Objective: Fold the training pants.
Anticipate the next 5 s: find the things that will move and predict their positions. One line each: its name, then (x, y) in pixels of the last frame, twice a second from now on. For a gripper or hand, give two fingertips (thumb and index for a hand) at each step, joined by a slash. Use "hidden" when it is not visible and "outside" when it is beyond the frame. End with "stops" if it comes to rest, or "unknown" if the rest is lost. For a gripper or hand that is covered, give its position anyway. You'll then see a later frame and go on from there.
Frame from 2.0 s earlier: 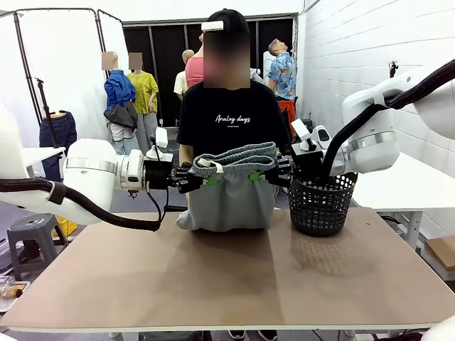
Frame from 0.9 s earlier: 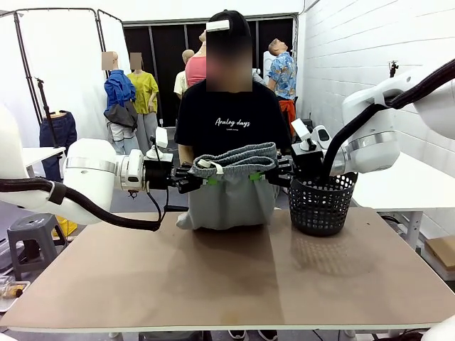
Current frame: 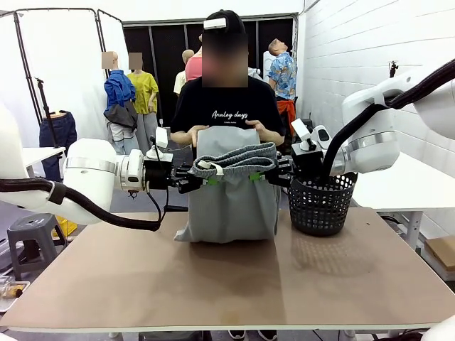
grey training pants: (231, 189) (231, 192) (231, 189) (231, 193) (232, 193) (232, 192) (232, 191) (233, 194) (233, 205) stops
hand on the left: (208, 126)/(198, 143) (207, 126)/(208, 127) (207, 133)/(206, 138) (211, 140)/(211, 148) (219, 132)/(224, 136) (224, 128)/(229, 132) (218, 126)/(223, 131) (207, 133)/(211, 143) (207, 149)/(208, 159) (209, 151)/(212, 156) (223, 145)/(232, 135)
hand on the right: (245, 121)/(256, 130) (245, 123)/(244, 123) (249, 131)/(249, 135) (246, 138)/(251, 143) (254, 133)/(249, 137) (259, 128)/(254, 133) (260, 124)/(255, 130) (261, 129)/(258, 138) (254, 145)/(253, 155) (245, 158)/(241, 179) (243, 149)/(238, 162)

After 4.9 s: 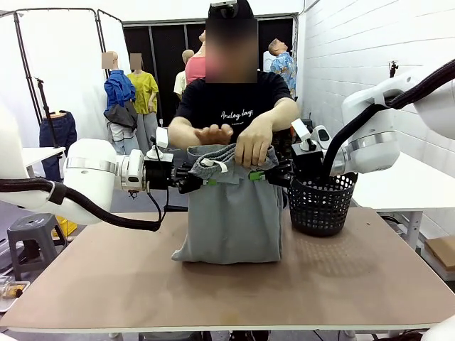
hand on the left: (221, 143)/(229, 129) (231, 149)/(244, 158) (235, 149)/(245, 162) (236, 149)/(243, 159) (237, 148)/(243, 159) (237, 148)/(243, 159) (237, 148)/(243, 159) stops
hand on the right: (243, 151)/(237, 163) (244, 145)/(239, 157) (267, 132)/(269, 137) (297, 119)/(305, 113) (298, 141)/(304, 143) (291, 173)/(294, 185) (287, 185)/(288, 200) (284, 190)/(286, 204) stops
robot's left gripper: (218, 180)/(218, 179) (218, 180)/(218, 179) (219, 180)/(219, 179) (219, 180)/(219, 179) (219, 180)/(219, 179) (219, 180)/(219, 179) (219, 180)/(219, 179) (218, 183)/(218, 177) (215, 187)/(215, 172) (213, 188)/(214, 171) (207, 188)/(206, 172)
robot's right gripper: (249, 175)/(249, 176) (249, 175)/(249, 176) (249, 175)/(249, 176) (249, 175)/(249, 176) (249, 175)/(249, 176) (249, 175)/(249, 176) (249, 175)/(249, 176) (248, 171)/(251, 180) (251, 167)/(256, 184) (252, 166)/(258, 184) (258, 164)/(263, 182)

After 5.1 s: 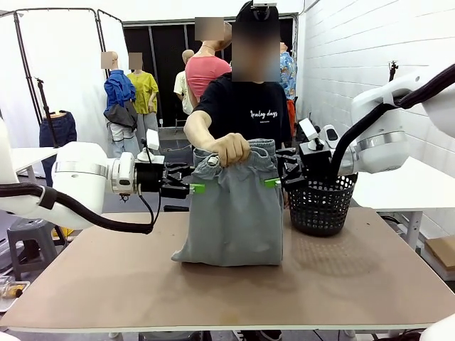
grey training pants: (235, 205) (235, 205) (236, 207) (237, 208) (238, 209) (238, 209) (238, 210) (237, 211) (236, 212) stops
hand on the left: (241, 147)/(247, 158) (242, 147)/(249, 157) (245, 149)/(251, 159) (247, 150)/(253, 161) (249, 150)/(254, 162) (249, 151)/(255, 163) (248, 152)/(253, 164) (246, 154)/(252, 166) (245, 156)/(251, 169) stops
robot's left gripper: (205, 189)/(204, 172) (200, 184)/(195, 169) (198, 185)/(191, 169) (196, 185)/(188, 169) (202, 192)/(199, 176) (204, 196)/(201, 180) (208, 196)/(207, 180) (210, 198)/(210, 182) (213, 203)/(214, 186) (221, 200)/(219, 185) (225, 197)/(223, 187)
robot's right gripper: (260, 165)/(264, 183) (270, 166)/(271, 184) (276, 161)/(273, 178) (275, 163)/(272, 180) (271, 169)/(271, 185) (269, 177)/(271, 193) (266, 181)/(269, 197) (256, 184)/(260, 200) (254, 181)/(258, 197) (253, 179)/(256, 196) (251, 181)/(252, 192)

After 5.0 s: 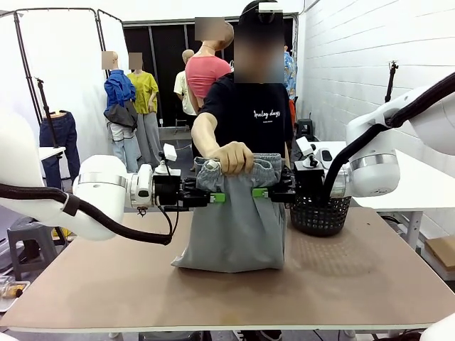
hand on the left: (244, 158)/(249, 171) (243, 157)/(248, 170) (243, 156)/(249, 170) (251, 151)/(252, 159) (264, 146)/(261, 150) (254, 162)/(255, 172) (225, 194)/(223, 207) (225, 199)/(225, 213) (237, 189)/(242, 201) (252, 177)/(261, 187) (268, 172)/(280, 183)
hand on the right: (287, 193)/(289, 207) (287, 193)/(289, 207) (286, 193)/(288, 207) (286, 193)/(288, 207) (287, 193)/(289, 207) (289, 193)/(291, 207) (291, 192)/(293, 206) (290, 190)/(294, 204) (295, 181)/(300, 193) (301, 171)/(307, 181) (309, 164)/(316, 174)

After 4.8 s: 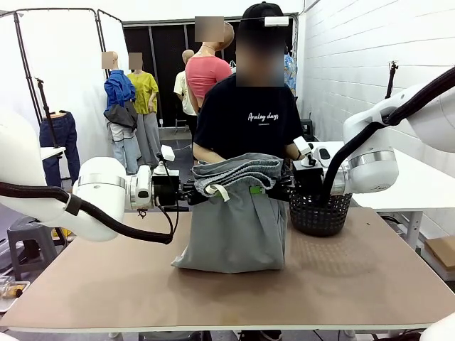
grey training pants: (237, 215) (237, 215) (237, 215) (237, 215) (237, 214) (236, 201) (234, 188) (233, 187) (232, 187) (230, 175) (231, 168)
black perforated basket: (321, 201) (321, 201) (321, 198) (314, 180) (333, 158) (353, 153) (368, 161) stops
hand on the left: (260, 170)/(273, 179) (279, 175)/(290, 188) (283, 173)/(294, 187) (279, 166)/(289, 177) (312, 153)/(327, 159) (342, 148)/(359, 153) (355, 148)/(372, 156) (309, 198)/(313, 207) (266, 205)/(265, 219) (297, 205)/(299, 217) (298, 205)/(298, 219)
hand on the right: (305, 164)/(311, 174) (315, 165)/(323, 174) (318, 163)/(327, 173) (315, 153)/(326, 161) (320, 137)/(335, 143) (343, 137)/(358, 143) (351, 142)/(367, 149) outside outside outside outside
robot's left gripper: (225, 191)/(224, 190) (225, 191)/(224, 190) (225, 191)/(224, 190) (225, 191)/(224, 190) (225, 191)/(224, 190) (227, 171)/(226, 170) (224, 147)/(224, 147) (224, 149)/(224, 149) (224, 148)/(224, 148) (224, 129)/(224, 129) (227, 111)/(227, 111)
robot's right gripper: (249, 188)/(250, 189) (249, 188)/(250, 189) (249, 188)/(250, 189) (249, 188)/(250, 189) (249, 187)/(249, 189) (248, 168)/(248, 169) (246, 146)/(246, 147) (246, 147)/(246, 148) (246, 146)/(246, 147) (243, 127)/(243, 127) (241, 112)/(241, 113)

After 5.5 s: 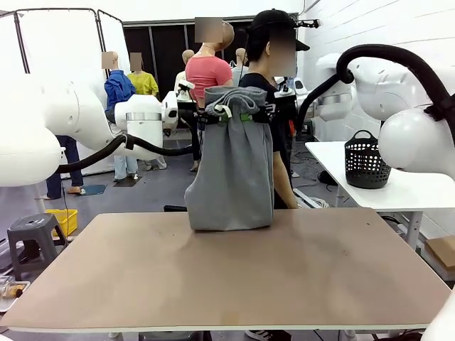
grey training pants: (232, 162) (233, 179) (232, 196) (230, 204) (232, 211) (232, 227) (231, 232) (231, 235) (231, 237) (230, 235) (230, 232)
hand on the left: (298, 205)/(298, 220) (298, 206)/(297, 221) (297, 207)/(297, 222) (297, 207)/(296, 222) (297, 207)/(297, 222) (297, 207)/(297, 222) (298, 206)/(298, 221) (297, 206)/(297, 221) (296, 205)/(296, 219) (300, 201)/(301, 214) (303, 196)/(306, 208)
robot's left gripper: (229, 118)/(229, 117) (227, 141)/(227, 141) (222, 171)/(221, 172) (220, 181)/(219, 182) (220, 192)/(220, 193) (219, 217)/(218, 219) (218, 221)/(218, 223) (219, 222)/(219, 223) (219, 223)/(219, 225) (220, 223)/(220, 225) (220, 218)/(220, 219)
robot's right gripper: (241, 117)/(241, 118) (241, 145)/(241, 146) (245, 174)/(246, 174) (243, 184)/(243, 184) (245, 191)/(245, 191) (246, 216)/(246, 216) (245, 221)/(245, 220) (243, 221)/(243, 220) (243, 221)/(243, 220) (243, 222)/(242, 220) (242, 216)/(242, 215)

